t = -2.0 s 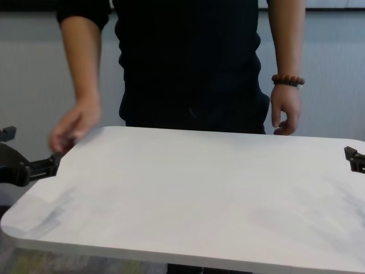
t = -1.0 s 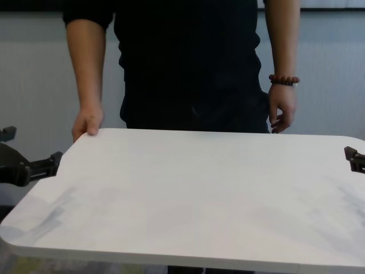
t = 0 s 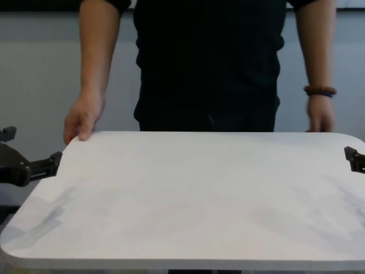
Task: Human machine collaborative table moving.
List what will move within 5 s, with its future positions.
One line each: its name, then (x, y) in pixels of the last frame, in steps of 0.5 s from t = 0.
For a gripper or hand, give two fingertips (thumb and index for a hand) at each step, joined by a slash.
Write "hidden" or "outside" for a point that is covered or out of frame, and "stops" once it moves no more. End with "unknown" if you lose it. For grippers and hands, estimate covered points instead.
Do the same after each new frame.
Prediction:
left gripper: (13, 130)/(59, 155) (13, 130)/(59, 155) (13, 130)/(59, 155) (12, 129)/(58, 154) (4, 138)/(30, 160) outside outside outside outside outside outside
right gripper: (347, 150)/(364, 127) (347, 150)/(364, 127) (347, 150)/(364, 127) (348, 150)/(364, 127) (332, 156)/(364, 133) (327, 202)/(364, 179) (334, 257)/(364, 235) outside outside outside outside
hand on the left: (83, 138)/(68, 146) (96, 131)/(83, 137) (113, 125)/(99, 133) (118, 126)/(115, 133) (152, 130)/(140, 136) (138, 131)/(128, 138) (90, 131)/(96, 138) (103, 134)/(105, 141) stops
hand on the right: (315, 132)/(322, 136) (328, 144)/(335, 150) (337, 152)/(344, 159) (340, 153)/(346, 161) (336, 152)/(342, 160) (346, 147)/(350, 155) (361, 143)/(364, 149) (349, 146)/(364, 147) stops

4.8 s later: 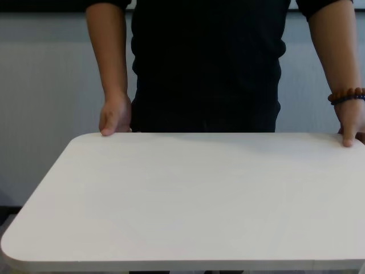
left gripper: outside outside outside outside (75, 238)/(75, 273) (90, 233)/(90, 273) (87, 234)/(88, 273) (82, 233)/(84, 273) (80, 227)/(83, 273) (87, 225)/(89, 273) (87, 222)/(87, 273)
hand on the left: (105, 134)/(106, 142) (105, 134)/(104, 142) (105, 134)/(104, 142) (105, 134)/(104, 142) (106, 134)/(105, 142) (106, 134)/(105, 142) (105, 134)/(104, 142) (104, 135)/(103, 142) (105, 135)/(104, 142) (119, 126)/(125, 126) outside

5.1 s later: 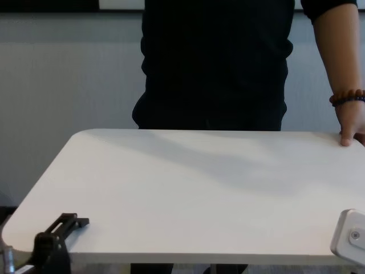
left gripper: (86, 221)/(86, 273) (85, 220)/(83, 273) (98, 224)/(94, 273) (107, 218)/(104, 273) (108, 220)/(105, 273) (108, 217)/(106, 273) (108, 210)/(106, 269) (107, 210)/(106, 269) (107, 218)/(105, 273) (106, 222)/(104, 273) (106, 222)/(105, 273)
right gripper: (360, 268)/(364, 216) (356, 267)/(361, 215) (353, 270)/(358, 219) (350, 273)/(355, 221) (348, 271)/(352, 219) (346, 265)/(350, 214) (345, 259)/(349, 208) stops
hand on the left: outside outside outside outside outside (76, 141)/(54, 155) (76, 143)/(54, 154) (75, 143)/(54, 154) (77, 143)/(55, 153) (85, 143)/(54, 153) (81, 146)/(41, 163)
hand on the right: (346, 144)/(364, 146) (343, 143)/(364, 147) (341, 143)/(363, 147) (338, 142)/(361, 147) (336, 142)/(358, 147) (335, 142)/(357, 146) (336, 143)/(357, 147) (335, 143)/(356, 146) (335, 143)/(356, 147) stops

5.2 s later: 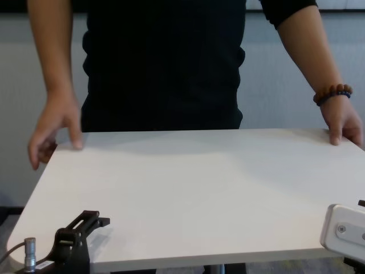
left gripper: (107, 221)/(105, 273) (107, 221)/(105, 273) (107, 221)/(105, 273) (107, 224)/(105, 273) (108, 229)/(106, 265) (108, 234)/(107, 250) (108, 234)/(107, 249) (108, 235)/(107, 249) (108, 235)/(107, 249) (108, 235)/(107, 249) (104, 230)/(103, 244)
right gripper: (344, 260)/(348, 211) (344, 260)/(348, 211) (344, 260)/(348, 211) (344, 260)/(348, 212) (344, 255)/(347, 217) (344, 245)/(346, 225) (344, 242)/(346, 228) (344, 242)/(346, 228) (344, 242)/(346, 228) (344, 242)/(346, 228) (339, 235)/(341, 221)
hand on the left: (79, 147)/(35, 168) (71, 154)/(47, 164) (71, 153)/(47, 164) (71, 153)/(47, 164) (71, 153)/(48, 165) (71, 154)/(48, 165) (65, 159)/(46, 169) (62, 162)/(45, 171) (63, 163)/(45, 170) (63, 163)/(46, 170) (61, 159)/(44, 166)
hand on the right: (335, 143)/(359, 147) (346, 148)/(363, 150) (346, 148)/(362, 150) (346, 148)/(363, 150) (346, 148)/(363, 150) (347, 149)/(363, 150) (350, 151)/(364, 152) (354, 153)/(364, 152) (356, 154)/(364, 152) (356, 154)/(364, 152) (356, 151)/(364, 149)

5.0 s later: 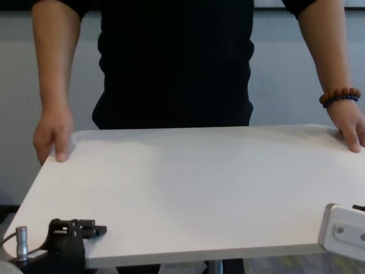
white pedestal table: (189, 194) (193, 184) (201, 172) (210, 159) (216, 150) (220, 142) (223, 140) (226, 140) (227, 142) (226, 144) (225, 146)
left gripper: (104, 230)/(103, 244) (106, 212)/(104, 226) (113, 191)/(113, 205) (124, 170)/(124, 184) (133, 158)/(133, 171) (143, 149)/(143, 161) (150, 145)/(150, 157) (153, 143)/(153, 155) (153, 144)/(153, 156) (152, 146)/(152, 158) (150, 149)/(150, 161)
right gripper: (339, 235)/(341, 221) (338, 228)/(340, 215) (344, 213)/(346, 200) (340, 194)/(342, 181) (336, 181)/(337, 168) (331, 169)/(332, 156) (322, 164)/(323, 152) (316, 166)/(318, 154) (313, 168)/(314, 156) (309, 169)/(310, 157) (306, 171)/(307, 159)
hand on the left: (61, 159)/(44, 166) (65, 144)/(46, 150) (76, 132)/(58, 139) (87, 121)/(68, 127) (94, 113)/(76, 120) (100, 107)/(82, 115) (105, 105)/(87, 113) (111, 104)/(94, 111) (114, 106)/(98, 113) (113, 108)/(98, 115) (112, 110)/(97, 117)
hand on the right: (356, 151)/(364, 149) (360, 147)/(364, 146) (364, 136)/(364, 135) (364, 127)/(364, 126) (364, 120)/(364, 120) (364, 113)/(364, 114) (361, 114)/(364, 114) (361, 117)/(364, 117) (360, 122)/(364, 122) (358, 124)/(364, 125) (355, 125)/(364, 127)

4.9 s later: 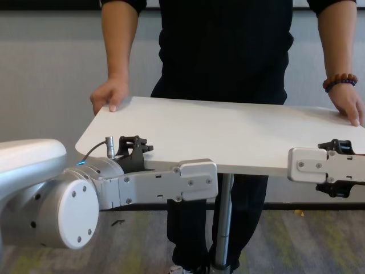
white pedestal table: (225, 146) (224, 148) (222, 150) (221, 152) (220, 152) (219, 152) (219, 152) (218, 152) (217, 152) stops
left gripper: (151, 148)/(151, 160) (148, 153)/(147, 165) (145, 158)/(144, 170) (144, 162)/(143, 174) (146, 163)/(145, 175) (146, 164)/(145, 177) (146, 161)/(145, 181) (143, 156)/(143, 189) (135, 153)/(135, 199) (117, 166)/(117, 213) (99, 180)/(100, 230)
right gripper: (306, 170)/(307, 158) (303, 173)/(304, 161) (299, 176)/(301, 164) (297, 179)/(298, 167) (296, 179)/(297, 167) (296, 181)/(297, 166) (297, 193)/(298, 164) (297, 202)/(298, 162) (295, 211)/(295, 163) (288, 224)/(290, 171) (281, 235)/(286, 179)
hand on the left: (112, 110)/(97, 116) (111, 112)/(96, 119) (110, 115)/(94, 121) (108, 118)/(93, 123) (106, 119)/(92, 124) (105, 119)/(90, 125) (104, 120)/(89, 125) (102, 120)/(88, 125) (101, 120)/(87, 125) (100, 123)/(86, 128) (99, 124)/(86, 129)
hand on the right: (355, 125)/(364, 127) (353, 126)/(362, 128) (352, 128)/(360, 129) (350, 129)/(358, 131) (348, 128)/(357, 130) (348, 128)/(356, 129) (346, 127)/(354, 128) (346, 126)/(354, 127) stops

